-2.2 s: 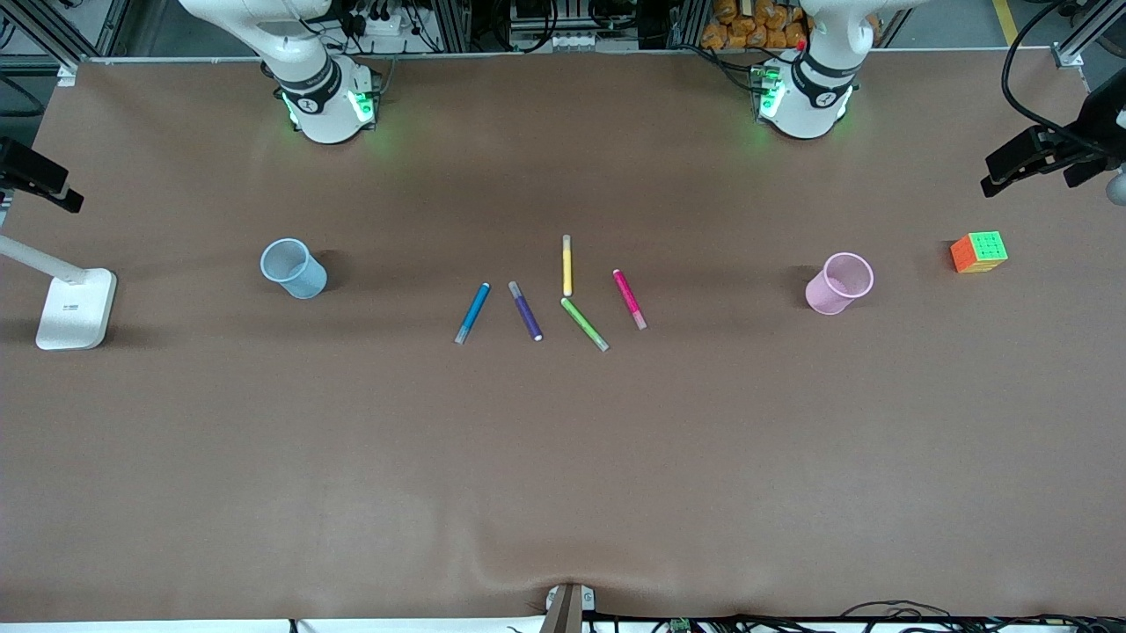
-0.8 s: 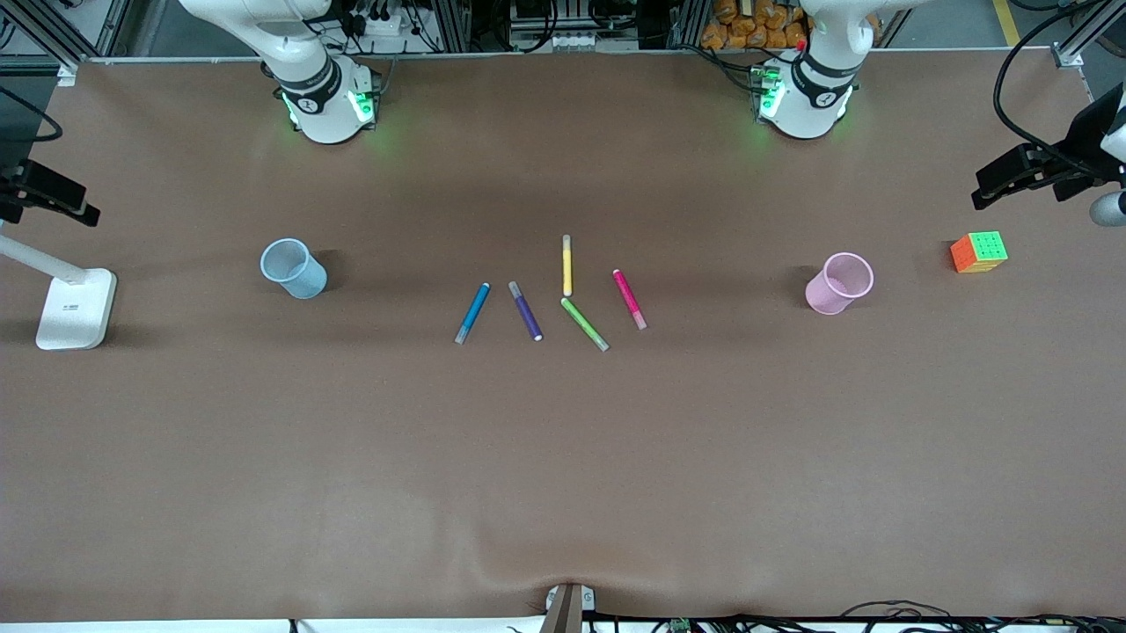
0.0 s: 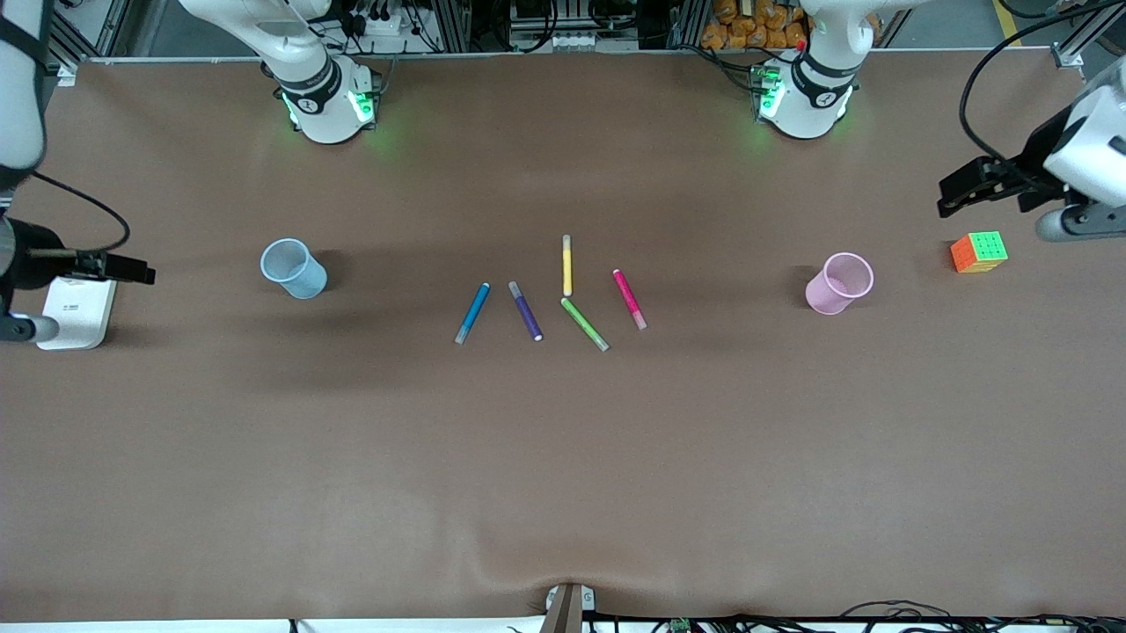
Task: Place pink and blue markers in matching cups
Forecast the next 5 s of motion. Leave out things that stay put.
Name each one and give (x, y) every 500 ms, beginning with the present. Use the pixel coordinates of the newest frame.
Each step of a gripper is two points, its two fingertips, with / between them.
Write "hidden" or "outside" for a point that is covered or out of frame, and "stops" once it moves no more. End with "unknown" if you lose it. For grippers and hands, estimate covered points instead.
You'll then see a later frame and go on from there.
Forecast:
robot's left gripper: (947, 215)/(1021, 208) (905, 240)/(975, 235) (827, 284)/(888, 279) (742, 306)/(796, 298) (705, 306)/(754, 293) (679, 306)/(726, 291) (666, 306)/(713, 290) (669, 312)/(714, 295) (658, 307)/(702, 289) (645, 305)/(688, 286) (633, 314)/(673, 292)
robot's right gripper: (86, 271)/(149, 275) (90, 289)/(155, 292) (183, 319)/(237, 325) (242, 313)/(293, 328) (324, 308)/(371, 327) (392, 317)/(438, 334) (425, 321)/(466, 337) (446, 328)/(471, 339) (447, 331)/(467, 339) (454, 333)/(467, 338) (449, 332)/(456, 335)

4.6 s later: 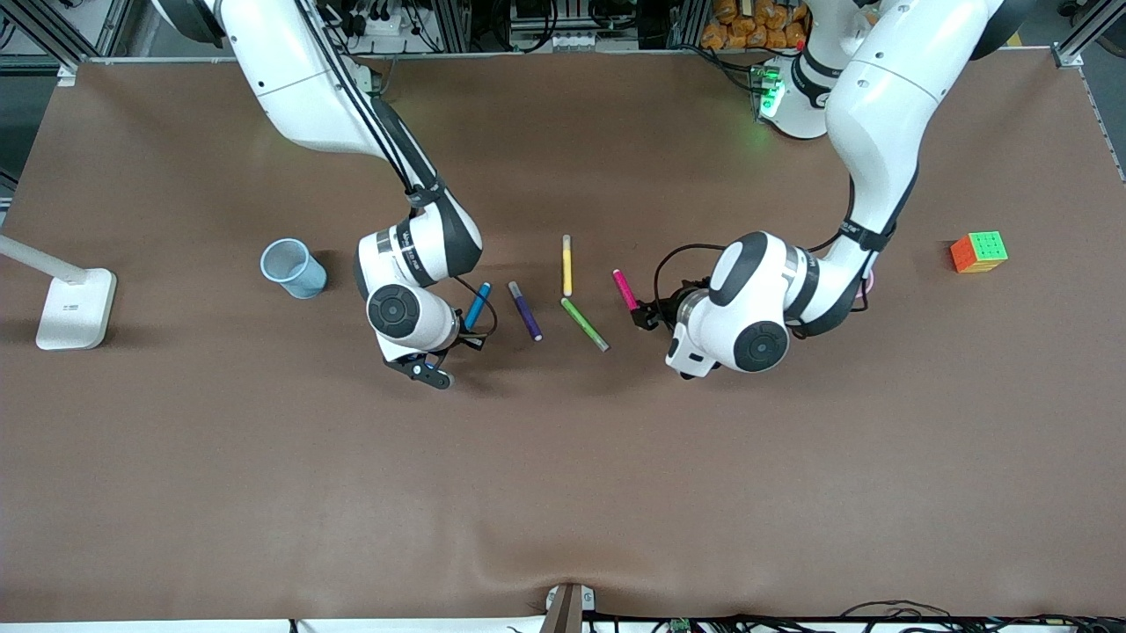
blue marker: (473, 313) (448, 308) (351, 301) (301, 287) (273, 277) (283, 273) (284, 270) (278, 268) (284, 271) stops
pink marker: (628, 299) (628, 299) (628, 299) (628, 299) (629, 301) (633, 310) (648, 320) (681, 319) (742, 322) (804, 312) (867, 294)
robot's left gripper: (641, 305)/(683, 286) (627, 314)/(665, 292) (623, 315)/(652, 297) (625, 316)/(646, 302) (631, 313)/(640, 306) (640, 325)/(647, 320) (653, 333)/(659, 328) (685, 334)/(692, 329) (757, 341)/(765, 335) (806, 340)/(814, 336) (872, 308)/(882, 305)
robot's right gripper: (459, 334)/(465, 336) (435, 334)/(443, 336) (345, 337)/(353, 336) (281, 312)/(288, 307) (277, 297)/(280, 290) (292, 284)/(294, 276) (286, 282)/(288, 274) (283, 279)/(285, 270) (275, 297)/(281, 256) (216, 320)/(233, 283) (121, 323)/(163, 297)

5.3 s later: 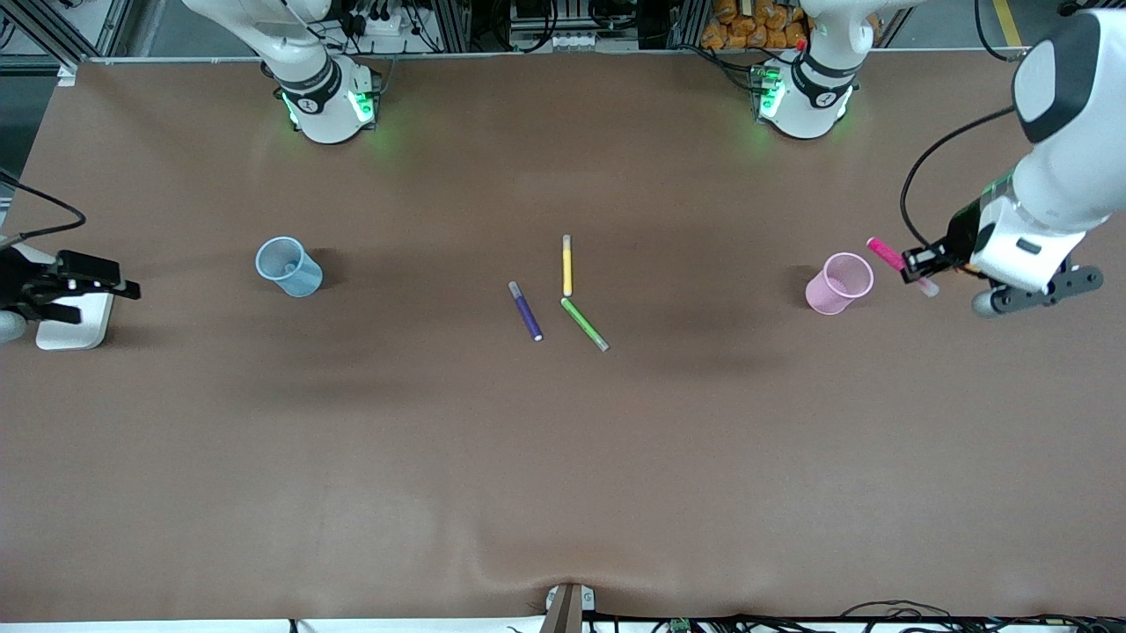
pink marker: (901, 267) (889, 252) (870, 266) (871, 264) (874, 267) (874, 270) (868, 275) (861, 280) (849, 284) stops
robot's left gripper: (909, 279)/(920, 276) (897, 263)/(907, 260) (875, 277)/(885, 274) (878, 273)/(888, 270) (882, 272)/(891, 270) (882, 277)/(891, 275) (873, 280)/(881, 278) (868, 290)/(876, 288) (859, 293)/(883, 286) (859, 297)/(902, 284) (892, 296)/(942, 279)
robot's right gripper: (80, 316)/(135, 293) (14, 292)/(83, 278) outside/(54, 251) (15, 216)/(87, 214) (24, 216)/(101, 212) (12, 226)/(93, 221) (33, 231)/(112, 223) (36, 228)/(114, 220) (58, 221)/(131, 224) stops

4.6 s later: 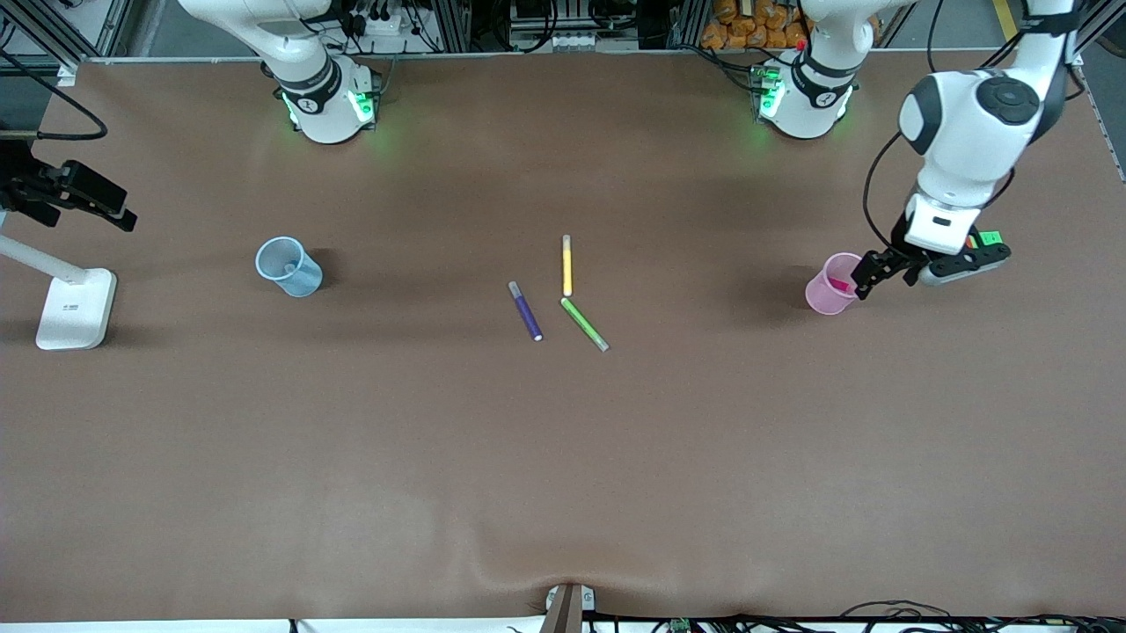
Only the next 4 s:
robot's left gripper: (865, 299)/(910, 285) (901, 292)/(953, 275) (931, 265)/(990, 247) (981, 212)/(1052, 196) (991, 198)/(1066, 184) (972, 192)/(1045, 182) (980, 182)/(1053, 170) (984, 182)/(1060, 170) (973, 184)/(1049, 173)
robot's right gripper: (60, 221)/(131, 224) (50, 221)/(123, 226) (47, 222)/(120, 226) (44, 225)/(119, 224) stops

